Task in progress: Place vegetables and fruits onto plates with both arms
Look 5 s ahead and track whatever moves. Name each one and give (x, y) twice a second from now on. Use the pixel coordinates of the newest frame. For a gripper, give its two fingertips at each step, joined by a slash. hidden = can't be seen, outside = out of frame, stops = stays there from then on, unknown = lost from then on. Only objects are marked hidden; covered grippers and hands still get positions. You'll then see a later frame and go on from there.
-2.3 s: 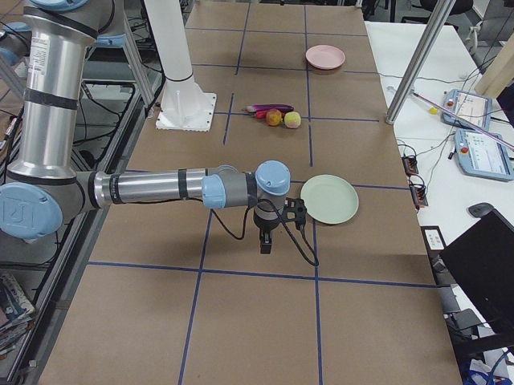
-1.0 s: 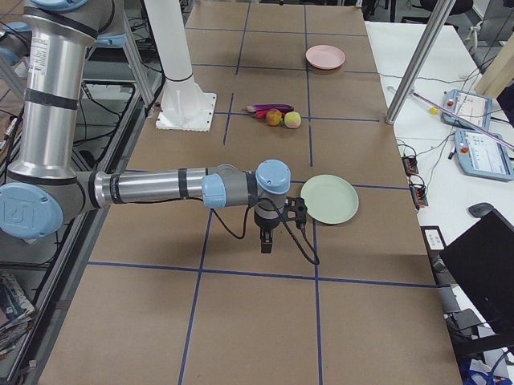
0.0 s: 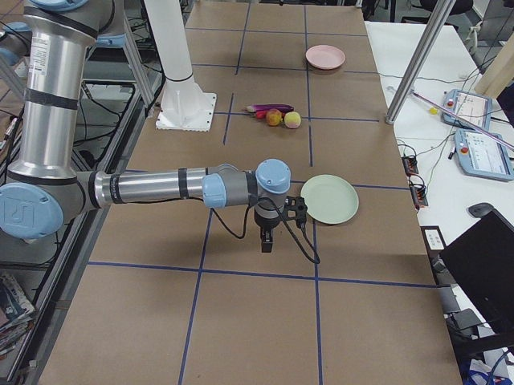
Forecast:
red-orange pomegranate: (274, 117) (274, 117) (274, 117) hidden hidden hidden (274, 117) (274, 117) (274, 117) (278, 132) (282, 146)
robot's left gripper: (279, 0)/(279, 7) (280, 1)/(279, 7) (281, 0)/(280, 6) outside/(282, 6) outside/(284, 5) (286, 0)/(284, 6) (285, 2)/(283, 7) (285, 2)/(283, 7) (285, 2)/(283, 7) (286, 6)/(284, 10) (291, 23)/(289, 27)
robot's right gripper: (265, 223)/(265, 248) (266, 221)/(268, 247) (269, 215)/(271, 239) (286, 179)/(285, 201) (289, 137)/(285, 156) (283, 114)/(275, 129) (286, 112)/(276, 124) (281, 110)/(271, 122) (279, 110)/(270, 121) (276, 113)/(268, 122) (279, 132)/(272, 143)

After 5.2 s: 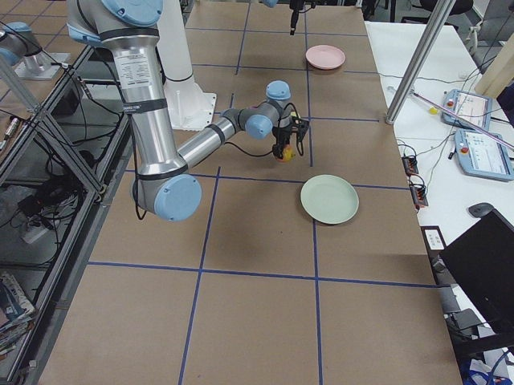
purple eggplant: hidden hidden (270, 108) (271, 109) (272, 109) (280, 101) (303, 78) (326, 54) (335, 46) (338, 47) (336, 55)
red-orange pomegranate: (284, 152) (300, 178) (316, 204) (319, 206) (317, 202) stops
robot's left gripper: (291, 33)/(290, 37) (284, 58)/(282, 62) (269, 84)/(266, 91) (261, 100)/(258, 109) (259, 106)/(257, 114) (267, 104)/(266, 108) (290, 80)/(290, 82) (314, 56)/(315, 59) (326, 46)/(327, 49) stops
robot's right gripper: (288, 148)/(282, 160) (310, 186)/(307, 199) (320, 201)/(318, 215) (322, 196)/(320, 213) (325, 188)/(324, 205) (325, 181)/(324, 199) (319, 153)/(315, 169) (299, 114)/(291, 129) (293, 103)/(284, 117) (298, 107)/(288, 120) (296, 113)/(286, 125)

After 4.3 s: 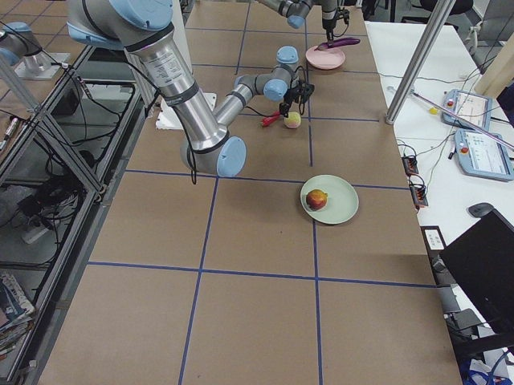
purple eggplant: (339, 43) (337, 51) stops
red chili pepper: (274, 116) (274, 116) (274, 116) (274, 116) (274, 116) (274, 116) (275, 116) (277, 116) (278, 116) (300, 92) (328, 61)
yellow-pink peach: (292, 120) (292, 120) (292, 120) (305, 136) (320, 157) (336, 177) (337, 190) (334, 199) (331, 209) stops
robot's left gripper: (327, 46)/(327, 49) (326, 44)/(327, 53) (327, 44)/(328, 53) (313, 58)/(317, 65) (285, 81)/(292, 87) (268, 97)/(278, 102) (261, 109)/(270, 116) (262, 116)/(271, 124) (267, 120)/(270, 123) (292, 96)/(295, 98) (321, 62)/(322, 65)
robot's right gripper: (296, 104)/(287, 117) (296, 111)/(287, 123) (295, 114)/(286, 125) (298, 115)/(290, 125) (320, 140)/(315, 152) (337, 171)/(335, 183) (340, 181)/(337, 194) (340, 177)/(338, 193) (340, 174)/(337, 190) (338, 161)/(335, 178) (326, 155)/(323, 173)

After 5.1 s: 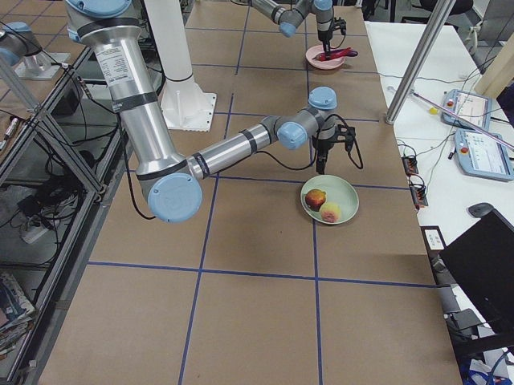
robot's left gripper: (324, 59)/(324, 62) (328, 54)/(328, 57) (327, 46)/(327, 56) (316, 35)/(314, 43) (313, 11)/(309, 18) (296, 1)/(292, 7) (286, 2)/(283, 8) (287, 1)/(283, 7) outside/(286, 6) outside/(290, 4) outside/(293, 0)
robot's right gripper: (325, 155)/(322, 173) (321, 152)/(317, 171) (313, 153)/(309, 172) (308, 177)/(304, 198) (291, 208)/(291, 233) (278, 222)/(281, 248) (278, 219)/(281, 245) (277, 215)/(280, 240) (276, 215)/(279, 240) (275, 220)/(277, 246) (276, 220)/(278, 245)

